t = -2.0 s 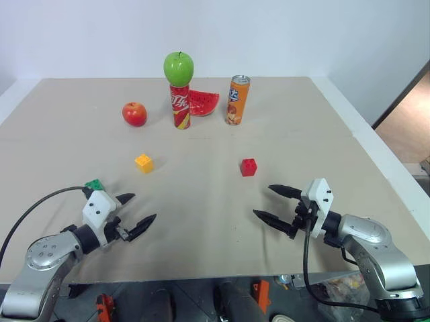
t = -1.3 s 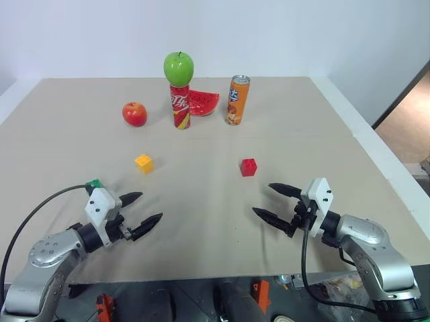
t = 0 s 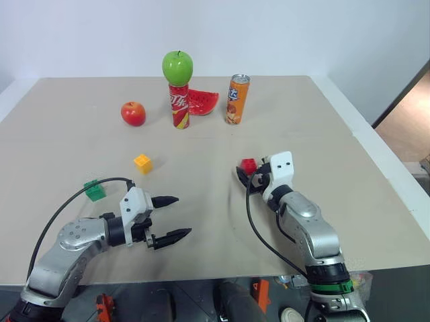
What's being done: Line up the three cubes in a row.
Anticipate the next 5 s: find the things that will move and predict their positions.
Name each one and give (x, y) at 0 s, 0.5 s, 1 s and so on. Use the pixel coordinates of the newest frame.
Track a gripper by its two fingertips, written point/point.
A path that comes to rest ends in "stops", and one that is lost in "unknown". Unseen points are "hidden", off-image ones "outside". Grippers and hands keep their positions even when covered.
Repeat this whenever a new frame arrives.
red cube: (249, 167) (249, 165) (239, 171) (213, 189) (213, 192) (215, 195) stops
green cube: (94, 191) (94, 191) (93, 191) (90, 193) (90, 193) (90, 193) (91, 192) (93, 191) (93, 191) (92, 189) (139, 190)
left gripper: (179, 199)/(192, 229) (179, 200)/(193, 229) (174, 202)/(188, 230) (161, 208)/(177, 235) (159, 206)/(177, 232) (156, 199)/(176, 223) (77, 182)/(110, 183) (79, 191)/(96, 185) (86, 192)/(103, 186) (86, 191)/(102, 186) (134, 188)/(146, 191)
right gripper: (262, 159)/(236, 166) (258, 160)/(239, 165) (245, 166)/(232, 174) (214, 180)/(210, 199) (214, 184)/(210, 201) (210, 178)/(211, 205) (212, 158)/(213, 190) (209, 161)/(212, 194) (207, 157)/(207, 186) (205, 152)/(205, 182) (207, 152)/(207, 182)

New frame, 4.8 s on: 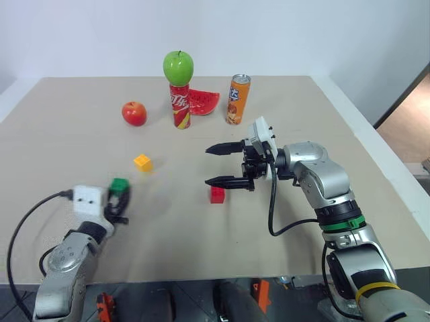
green cube: (119, 188) (168, 193) (179, 196) (188, 198) (189, 197) (186, 197) stops
yellow cube: (142, 164) (142, 164) (142, 164) (143, 163) (144, 162) (144, 162) (144, 162) (145, 162) (145, 162) (145, 162) (145, 174)
left gripper: (112, 188)/(128, 185) (168, 187)/(173, 199) (179, 189)/(183, 203) (188, 192)/(191, 206) (189, 190)/(191, 204) (186, 188)/(188, 211) (168, 185)/(170, 214) (133, 169)/(148, 189) (129, 154)/(149, 170) (137, 151)/(154, 167) (141, 166)/(154, 182)
right gripper: (205, 152)/(204, 182) (211, 152)/(211, 182) (214, 155)/(213, 186) (216, 158)/(215, 189) (217, 157)/(215, 189) (217, 157)/(215, 189) (218, 157)/(216, 189) (218, 156)/(217, 187) (218, 142)/(211, 170) (220, 138)/(211, 164) (222, 138)/(213, 165)

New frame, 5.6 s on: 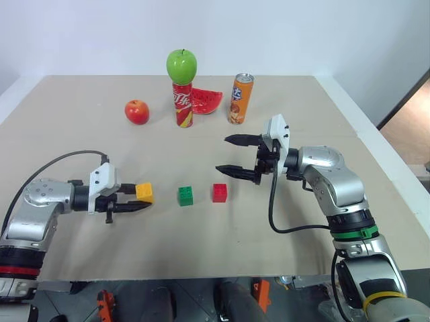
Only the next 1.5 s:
yellow cube: (144, 193) (148, 203) stops
left gripper: (144, 189)/(152, 203) (148, 198)/(154, 213) (151, 195)/(153, 214) (145, 189)/(148, 216)
right gripper: (224, 139)/(215, 167) (228, 145)/(221, 173) (228, 148)/(222, 177) (230, 148)/(223, 177)

